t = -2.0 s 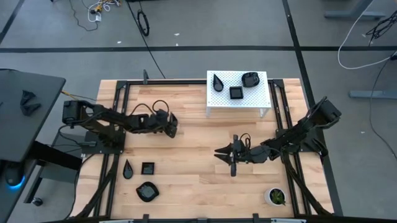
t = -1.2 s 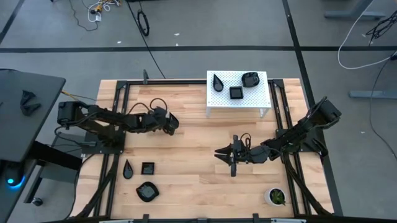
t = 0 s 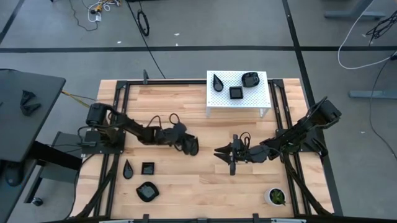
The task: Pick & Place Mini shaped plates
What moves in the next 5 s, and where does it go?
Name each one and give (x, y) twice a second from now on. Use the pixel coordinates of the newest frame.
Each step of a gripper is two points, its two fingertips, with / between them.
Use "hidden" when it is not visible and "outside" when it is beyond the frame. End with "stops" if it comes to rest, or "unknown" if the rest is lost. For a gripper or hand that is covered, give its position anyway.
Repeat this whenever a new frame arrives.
black teardrop plate: (194, 147) (194, 147) (194, 147) (195, 148) (196, 147) (196, 144) (210, 97) (218, 82) stops
robot's left gripper: (195, 138)/(197, 140) (188, 141)/(189, 143) (182, 142)/(183, 144) stops
robot's right gripper: (214, 154)/(214, 150) (209, 150)/(211, 147) (196, 146)/(200, 143) (196, 145)/(198, 143) (196, 144)/(197, 143) (197, 141)/(197, 141) (210, 94)/(210, 94) (219, 79)/(220, 79) (219, 80)/(219, 79) (213, 79)/(218, 76) (199, 112)/(200, 108)

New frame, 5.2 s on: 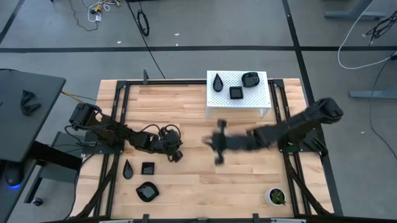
black square plate: (148, 168) (148, 168) (148, 168) (155, 169) (175, 170) (175, 170) (178, 167) (181, 164) stops
robot's left gripper: (182, 142)/(183, 144) (175, 155)/(175, 158) (140, 172)/(140, 174) (145, 169)/(147, 170) (168, 163)/(169, 164) (166, 172)/(165, 177) (173, 170)/(171, 176) (179, 163)/(178, 166) (161, 162)/(161, 165) (153, 164)/(154, 167) (155, 161)/(156, 164)
robot's right gripper: (202, 140)/(202, 137) (225, 163)/(225, 163) (223, 159)/(223, 158) (220, 154)/(220, 153) (220, 154)/(220, 153) (222, 155)/(222, 154) (222, 154)/(222, 154) (206, 160)/(206, 159) (183, 162)/(184, 157) (182, 160)/(183, 156) (183, 161)/(183, 159)

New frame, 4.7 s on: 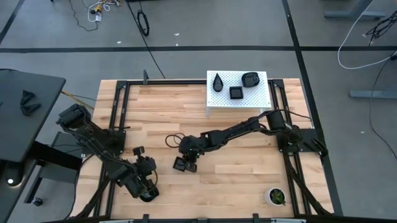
black square plate: (181, 164) (181, 165) (197, 137) (210, 117) (220, 107) (230, 98) (236, 92) stops
robot's left gripper: (154, 163)/(155, 166) (156, 161)/(156, 164) (156, 161)/(157, 164) (160, 158)/(161, 161) (160, 157)/(162, 160) (161, 157)/(162, 160) (161, 158)/(162, 161) (143, 160)/(145, 162) (126, 169)/(128, 170) (143, 168)/(144, 168) (158, 165)/(159, 166)
robot's right gripper: (182, 160)/(183, 157) (183, 160)/(183, 160) (188, 148)/(188, 147) (233, 100)/(233, 100) (242, 90)/(242, 90) (240, 90)/(242, 90) (238, 90)/(240, 87) (227, 133)/(227, 128) (220, 140)/(220, 135) (220, 140)/(220, 134) (222, 144)/(222, 138)

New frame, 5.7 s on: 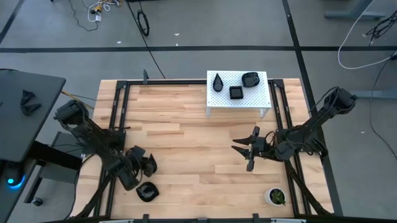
black teardrop plate: (152, 164) (154, 165) (157, 165) (157, 165) (158, 165) (158, 165) (158, 165) (158, 165) (159, 165) (181, 145) (201, 123)
robot's left gripper: (150, 160)/(155, 163) (158, 161)/(158, 162) (155, 160)/(158, 163) (156, 161)/(158, 163) (160, 161)/(160, 161) (164, 159)/(165, 159) (156, 159)/(159, 163) (157, 161)/(158, 163) (158, 163)/(158, 163) (165, 162)/(165, 162) (205, 112)/(205, 112)

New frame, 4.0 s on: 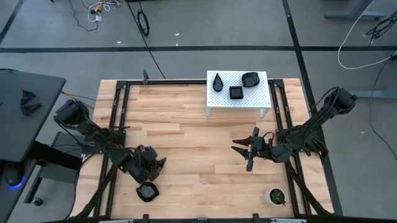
black teardrop plate: (159, 165) (181, 145) (201, 123) (215, 87) (218, 83) stops
robot's left gripper: (158, 163)/(158, 163) (165, 162)/(165, 162) (205, 112)/(205, 112) (218, 80)/(218, 80) (214, 80)/(216, 81) (213, 82)/(216, 84) (215, 82)/(216, 83) (174, 119)/(175, 120) (136, 182)/(137, 185) (133, 185)/(138, 192) (142, 187)/(144, 191)
robot's right gripper: (231, 147)/(233, 142) (231, 147)/(233, 142) (232, 144)/(234, 139) (239, 147)/(240, 145) (239, 147)/(240, 145) (239, 148)/(239, 146) (239, 148)/(239, 146) (237, 150)/(238, 148) (234, 148)/(235, 146) stops

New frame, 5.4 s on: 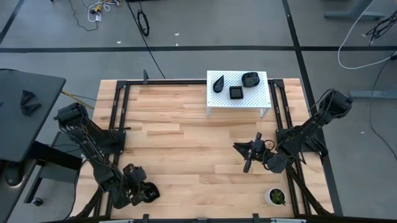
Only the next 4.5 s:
black rounded leaf-shaped plate: (149, 193) (149, 193) (149, 193) (166, 182) (185, 170) (200, 165) (214, 160) (213, 161) (212, 162) (209, 162)
robot's left gripper: (144, 185)/(146, 189) (145, 183)/(146, 188) (144, 185)/(145, 190) (149, 185)/(149, 186) (179, 164)/(179, 164) (209, 151)/(209, 152) (212, 153)/(212, 154) (187, 157)/(187, 158) (176, 169)/(176, 170) (175, 170)/(175, 171)
robot's right gripper: (233, 146)/(234, 144) (233, 146)/(234, 144) (233, 146)/(234, 144) (233, 146)/(234, 144) (233, 146)/(234, 144) (232, 149)/(233, 147) (224, 152)/(226, 148) (209, 154)/(211, 147) (209, 157)/(210, 152) (206, 152)/(206, 152)

